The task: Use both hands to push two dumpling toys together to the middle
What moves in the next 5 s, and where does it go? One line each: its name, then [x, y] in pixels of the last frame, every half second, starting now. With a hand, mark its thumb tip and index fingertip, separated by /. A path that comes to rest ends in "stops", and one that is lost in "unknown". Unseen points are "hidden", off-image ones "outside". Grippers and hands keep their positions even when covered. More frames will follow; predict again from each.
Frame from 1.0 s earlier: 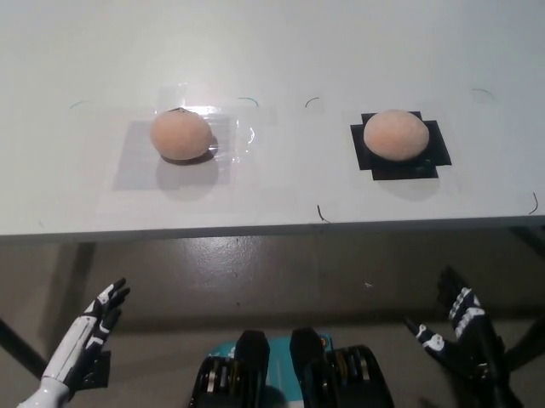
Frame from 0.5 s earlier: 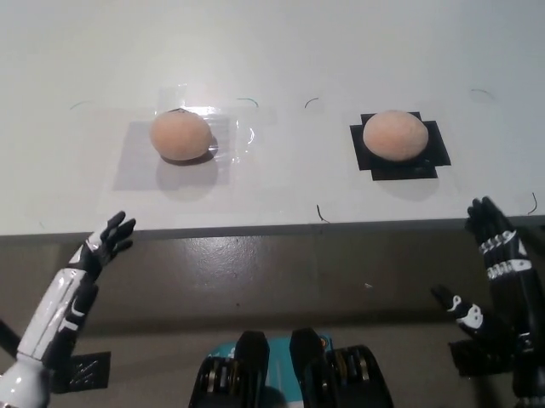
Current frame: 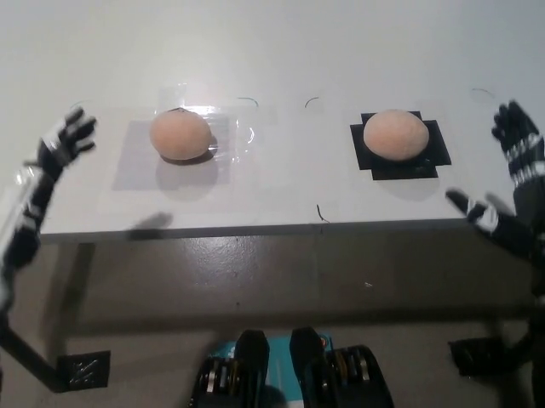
peach plush dumpling toy: [181, 135] [180, 132] [176, 130] [177, 130] [177, 130] [181, 132] [206, 144] [222, 150] [247, 158] [251, 165] [246, 165]
peach plush dumpling toy: [396, 135] [399, 133] [399, 131] [399, 131] [399, 131] [390, 132] [363, 134] [339, 139] [303, 151] stops
left robot hand: [48, 177]/[81, 110] [55, 70]/[79, 35] [88, 70]/[98, 57] [92, 95]/[103, 82] [127, 110]/[140, 90] [147, 114]/[162, 93] [177, 125]/[193, 104] [194, 130]/[209, 106] [219, 133]/[231, 110] [236, 136]/[249, 111] [223, 139]/[240, 112]
right robot hand: [448, 193]/[513, 102] [428, 95]/[485, 28] [416, 66]/[457, 37] [410, 79]/[448, 60] [393, 89]/[429, 74] [385, 95]/[417, 83] [360, 102]/[392, 89] [337, 109]/[367, 95] [299, 121]/[327, 105] [294, 123]/[322, 107] [316, 133]/[348, 105]

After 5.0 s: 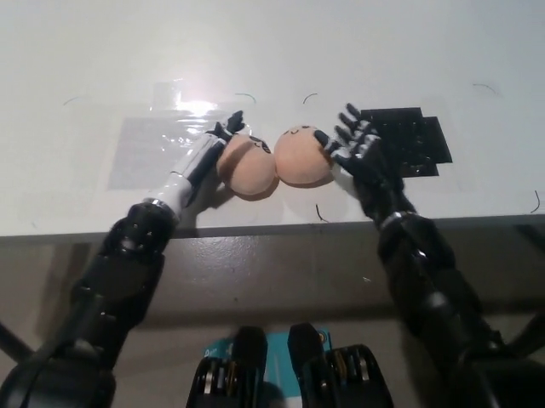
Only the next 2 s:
left robot hand: [223, 139]/[240, 112] [125, 185]/[149, 142] [66, 257]/[97, 203] [83, 337]/[117, 297] [91, 367]/[127, 333]
right robot hand: [316, 133]/[348, 105] [384, 169]/[423, 125] [422, 241]/[456, 182] [421, 346]/[451, 283] [407, 378]/[432, 329]

